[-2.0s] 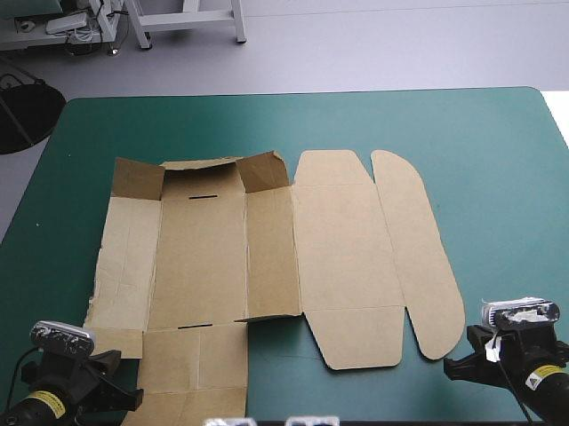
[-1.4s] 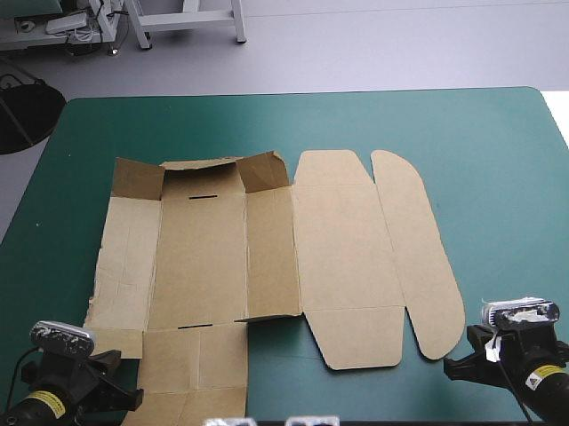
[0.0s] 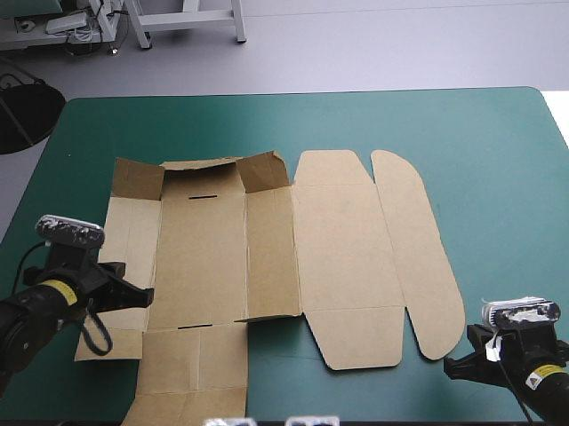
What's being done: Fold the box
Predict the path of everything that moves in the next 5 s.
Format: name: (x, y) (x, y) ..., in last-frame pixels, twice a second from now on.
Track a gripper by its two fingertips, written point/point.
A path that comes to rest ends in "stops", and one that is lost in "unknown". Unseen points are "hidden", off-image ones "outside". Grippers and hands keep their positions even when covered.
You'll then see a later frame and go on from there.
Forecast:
brown cardboard box: (267, 272) (267, 272) (267, 272) (267, 272) (267, 272) (267, 272) (267, 272) (269, 272) (272, 272) (262, 241) (260, 228)
left gripper: (110, 264)/(120, 266) (90, 220)/(98, 221) (35, 215)/(43, 217) (56, 245)/(42, 252) (76, 257)/(53, 269) (106, 277)/(85, 292) (120, 277)/(98, 294) (144, 272)/(114, 290) (144, 281)/(132, 287) (135, 246)/(129, 250) (138, 214)/(132, 215)

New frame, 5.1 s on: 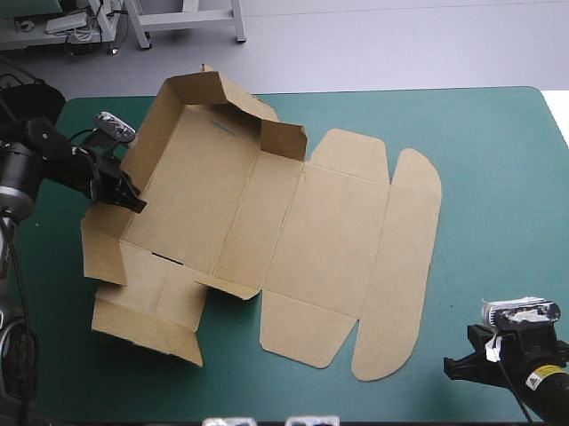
brown cardboard box: (260, 227) (283, 254) (308, 280) (322, 287) (328, 291) (327, 292) (326, 292) stops
left gripper: (140, 209)/(133, 209) (172, 201)/(166, 198) (257, 169)/(252, 163) (284, 189)/(282, 183) (296, 200)/(295, 194) (289, 202)/(288, 195) (287, 202)/(286, 195) stops
right gripper: (469, 330)/(477, 328) (469, 330)/(477, 328) (465, 331)/(473, 329) (463, 336)/(471, 333) (464, 297)/(472, 294) (467, 209)/(475, 205) (450, 162)/(458, 161) (442, 166)/(449, 166) (438, 184)/(445, 186) (429, 211)/(434, 214) (410, 233)/(414, 237)

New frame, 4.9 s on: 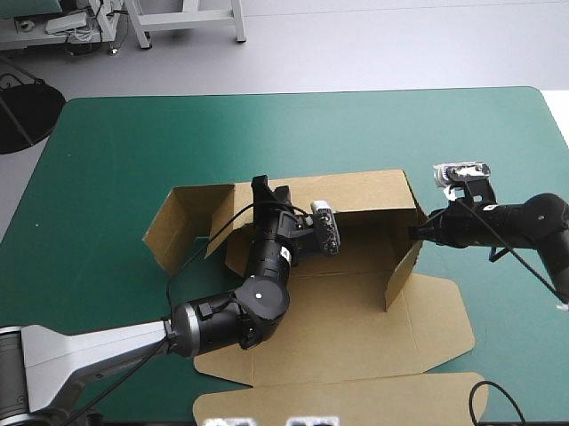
brown cardboard box: (322, 293) (322, 293) (322, 293) (321, 293) (320, 294) (321, 293) (325, 293) (329, 294) (334, 295) (341, 298) (341, 298)
left gripper: (283, 203)/(282, 196) (283, 203)/(282, 196) (283, 203)/(282, 196) (284, 204)/(283, 197) (283, 203)/(282, 196) (284, 206)/(284, 199) (288, 214)/(285, 194) (291, 222)/(286, 188) (300, 233)/(291, 187) (341, 256)/(325, 220) (308, 231)/(356, 207)
right gripper: (410, 232)/(413, 235) (411, 239)/(414, 243) (410, 256)/(414, 260) (395, 252)/(398, 256) (391, 254)/(394, 259) (389, 234)/(394, 238) (392, 228)/(398, 231) (396, 224)/(404, 226) (399, 221)/(408, 222) stops

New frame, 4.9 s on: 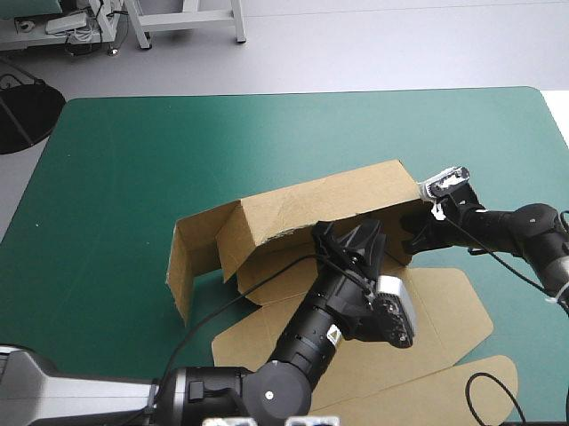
brown cardboard box: (341, 298) (341, 298) (341, 290) (325, 284) (301, 271) (303, 267) (304, 263) (304, 261) (302, 261) (311, 268) (322, 250)
left gripper: (323, 248)/(371, 223) (237, 150)/(288, 131) (124, 100)/(189, 106) (51, 120)/(108, 128) (47, 175)/(96, 185) (48, 175)/(98, 186) (50, 176)/(99, 187) (51, 177)/(101, 189) (52, 179)/(102, 190) (50, 177)/(98, 188) (38, 182)/(67, 185)
right gripper: (400, 221)/(409, 222) (401, 220)/(410, 221) (412, 206)/(421, 207) (404, 200)/(415, 200) (386, 197)/(397, 197) (388, 180)/(404, 180) (390, 163)/(411, 164) (390, 158)/(411, 159) (381, 185)/(395, 183) (380, 189)/(391, 188) (394, 158)/(405, 156)

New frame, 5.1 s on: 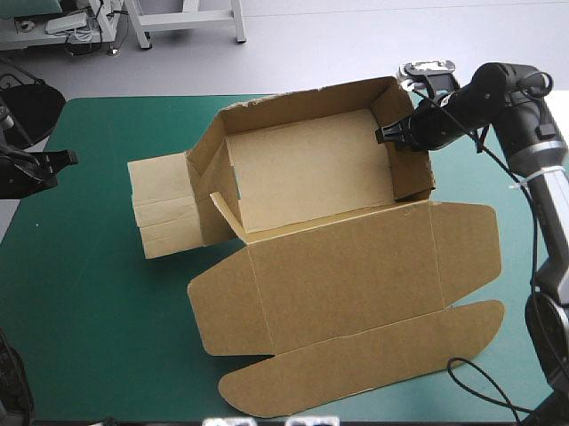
brown cardboard box: (325, 243) (299, 222) (273, 201) (264, 192) (280, 201) (282, 206) (270, 207) (259, 208) (259, 218) (259, 228) (263, 240)
left gripper: (34, 184)/(57, 184) (40, 161)/(57, 163) (45, 138)/(58, 141) (66, 123)/(73, 129) (108, 121)/(113, 128) (137, 120)/(139, 127) (149, 119)/(150, 126) (160, 120)/(161, 126) (165, 135)/(160, 141) (170, 150)/(158, 157) (176, 164)/(160, 169)
right gripper: (398, 148)/(410, 146) (408, 124)/(418, 122) (417, 100)/(427, 99) (416, 90)/(426, 89) (401, 99)/(410, 97) (382, 103)/(390, 102) (358, 103)/(367, 101) (336, 103)/(345, 101) (329, 112)/(338, 110) (323, 122)/(332, 119) (322, 134)/(332, 131)

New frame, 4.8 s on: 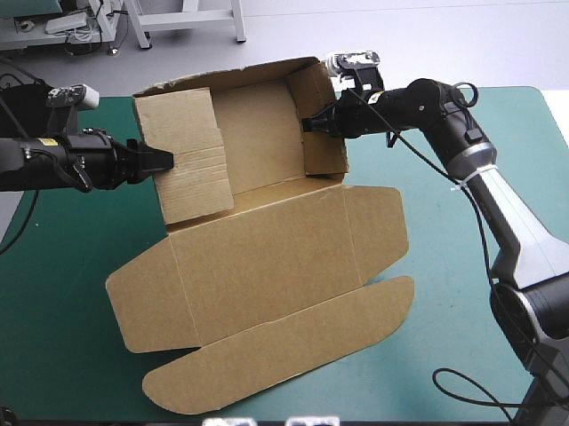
brown cardboard box: (260, 235) (269, 249) (278, 262) (291, 275) (290, 293) (290, 307) (290, 306) (291, 308) stops
left gripper: (173, 161)/(157, 167) (183, 170)/(167, 174) (192, 180)/(176, 182) (203, 192)/(189, 193) (219, 210)/(206, 210) (231, 225)/(219, 224) (232, 229)/(219, 228) (235, 232)/(210, 230) (243, 197)/(212, 196) (240, 133)/(219, 138) (144, 80)/(120, 83)
right gripper: (318, 129)/(328, 125) (329, 147)/(339, 143) (340, 165)/(350, 162) (351, 180)/(361, 178) (358, 212)/(369, 210) (365, 237)/(375, 235) (365, 239)/(377, 237) (360, 233)/(382, 228) (351, 200)/(381, 195) (365, 163)/(394, 158) (371, 152)/(400, 148)

